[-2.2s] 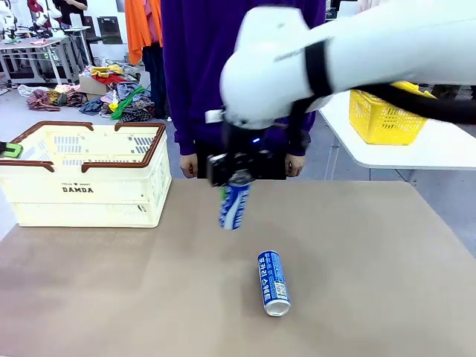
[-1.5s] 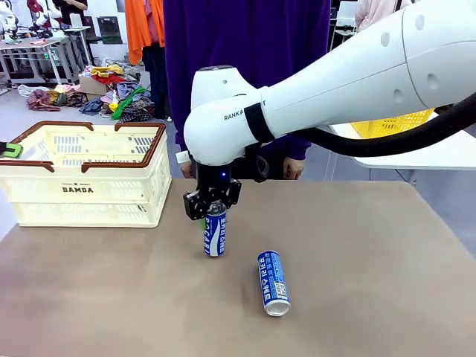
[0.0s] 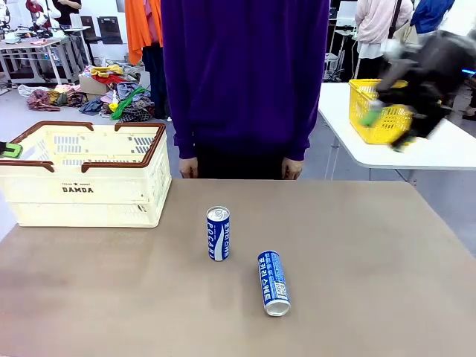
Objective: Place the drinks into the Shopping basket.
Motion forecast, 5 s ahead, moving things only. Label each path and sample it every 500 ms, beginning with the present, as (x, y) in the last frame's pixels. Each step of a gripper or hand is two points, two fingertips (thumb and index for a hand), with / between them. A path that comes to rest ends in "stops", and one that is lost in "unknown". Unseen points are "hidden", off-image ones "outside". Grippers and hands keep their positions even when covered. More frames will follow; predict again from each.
robot's left gripper: outside/(21, 150) outside/(21, 150) outside/(21, 150) outside/(23, 151) (199, 139)/(171, 158) (221, 190)/(184, 193) (226, 182)/(190, 187) (237, 208)/(200, 208) (237, 223)/(200, 222) (238, 234)/(202, 232) (231, 237)/(208, 235)
robot's right gripper: (398, 152)/(372, 126) outside stops

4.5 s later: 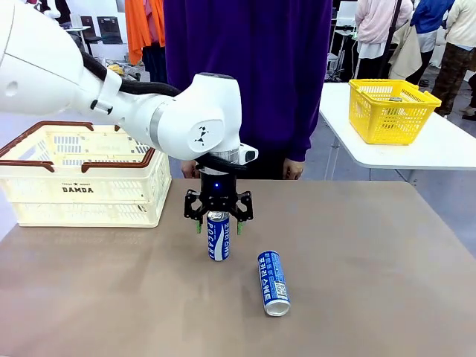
blue Pocari Sweat can: (218, 234) (218, 234) (212, 212) (170, 135) (103, 78) (81, 113) (96, 150) (102, 166) (112, 182) (121, 192) (125, 195)
hand on the left: (197, 177)/(192, 179) (197, 177)/(191, 179) (196, 177)/(191, 179) (196, 177)/(191, 179) (196, 177)/(190, 179) (196, 177)/(190, 179) (196, 177)/(191, 179) (196, 176)/(191, 179) (196, 175)/(191, 177) (196, 171)/(191, 174) (198, 166)/(193, 168)
hand on the right: (284, 178)/(289, 180) (284, 178)/(289, 180) (284, 177)/(289, 180) (284, 177)/(289, 179) (283, 177)/(288, 179) (283, 177)/(288, 179) (283, 177)/(288, 179) (283, 176)/(288, 179) (283, 175)/(288, 178) (282, 171)/(287, 174) (281, 167)/(286, 169)
robot's left gripper: (238, 234)/(202, 232) (231, 237)/(208, 235) (229, 229)/(208, 228) (187, 142)/(165, 141) (102, 64)/(78, 63) (91, 111)/(69, 114) (106, 150)/(86, 154) (111, 165)/(93, 169) (116, 162)/(91, 167) (119, 150)/(87, 156) (132, 108)/(97, 120)

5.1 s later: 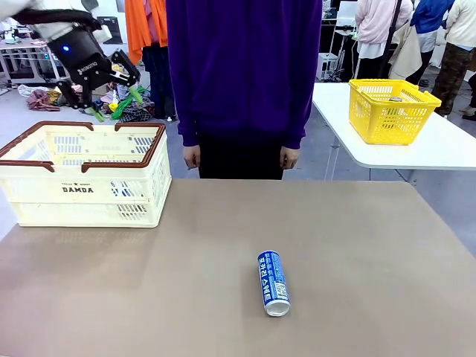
green soda can: (392, 115) (392, 115) (392, 115) (392, 115) (392, 115) (392, 115) (392, 115) (403, 69) (307, 136) (208, 226) (179, 254)
hand on the left: (199, 165)/(193, 167) (199, 164)/(193, 167) (200, 169)/(195, 172) (206, 173)/(201, 175) (230, 177)/(224, 179) (250, 174)/(245, 178) (245, 167)/(239, 172) outside outside (190, 155)/(186, 158) (191, 158)/(187, 161)
hand on the right: (281, 166)/(286, 168) (282, 166)/(287, 169) (284, 170)/(289, 173) (288, 167)/(292, 170) (304, 141)/(309, 144) (338, 109)/(347, 112) (382, 104)/(393, 106) (398, 65)/(414, 64) (305, 126)/(321, 133) (207, 211)/(222, 226) (208, 205)/(219, 217)
robot's left gripper: (138, 104)/(104, 120) (99, 137)/(88, 171) (44, 147)/(50, 188) (58, 151)/(61, 191) (55, 151)/(59, 191) (58, 152)/(60, 191) (213, 188)/(176, 219) (283, 215)/(241, 230) (287, 224)/(246, 237) (276, 222)/(235, 234) (115, 100)/(66, 136)

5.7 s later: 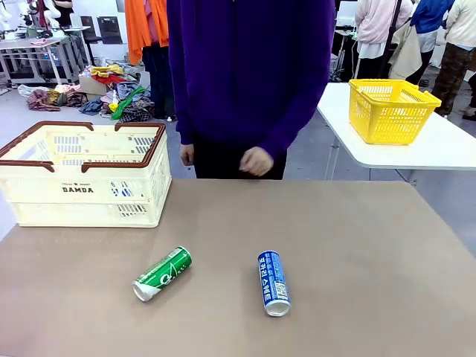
blue Pocari Sweat can: (274, 283) (274, 283) (274, 283) (274, 283) (274, 283) (274, 283) (276, 284) (275, 279) (259, 252) (232, 213) (202, 173)
hand on the left: (193, 162)/(188, 165) outside outside outside outside outside outside outside (198, 177)/(193, 179) stops
hand on the right: (242, 167)/(248, 171) (266, 172)/(272, 175) (290, 177)/(295, 179) (297, 178)/(303, 181) (295, 173)/(300, 176) (283, 173)/(287, 176) stops
robot's left gripper: outside outside (205, 181)/(158, 203) (270, 221)/(230, 239) (282, 255)/(244, 267) (297, 270)/(259, 278) (299, 281)/(261, 287) (289, 287)/(266, 289) (283, 278)/(260, 279) (237, 188)/(214, 187) (226, 183)/(203, 182)

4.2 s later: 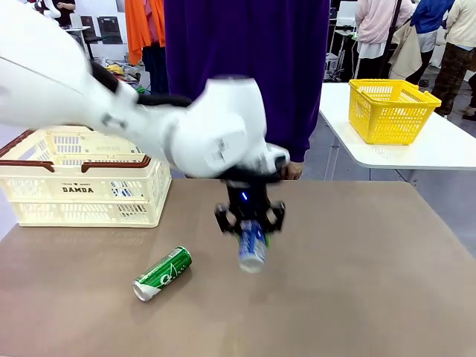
blue Pocari Sweat can: (253, 241) (218, 194) (199, 169) (148, 138) (80, 120) (66, 137) (65, 158) (68, 169) (72, 174) (90, 197) (97, 199)
robot's left gripper: (267, 245)/(244, 245) (221, 174)/(198, 173) (230, 185)/(207, 184) (171, 135)/(150, 136) (86, 118)/(68, 120) (85, 144)/(68, 146) (81, 163)/(63, 164) (83, 175)/(65, 176) (87, 178)/(69, 179) (92, 170)/(64, 172) (94, 153)/(63, 157)

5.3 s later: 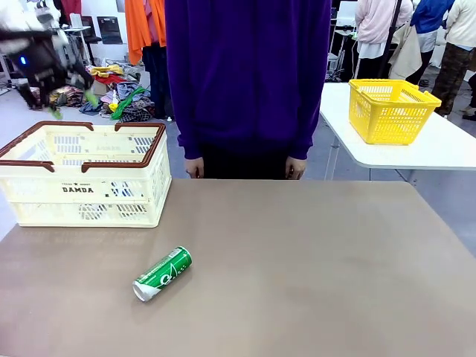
robot's left gripper: (95, 105)/(64, 117) (74, 68)/(61, 110) (31, 119)/(47, 161) (27, 119)/(41, 160) (29, 120)/(43, 162) (29, 120)/(43, 162) (104, 122)/(94, 162) (174, 195)/(132, 204) (169, 222)/(129, 218) (172, 224)/(133, 219) (170, 243)/(150, 223)

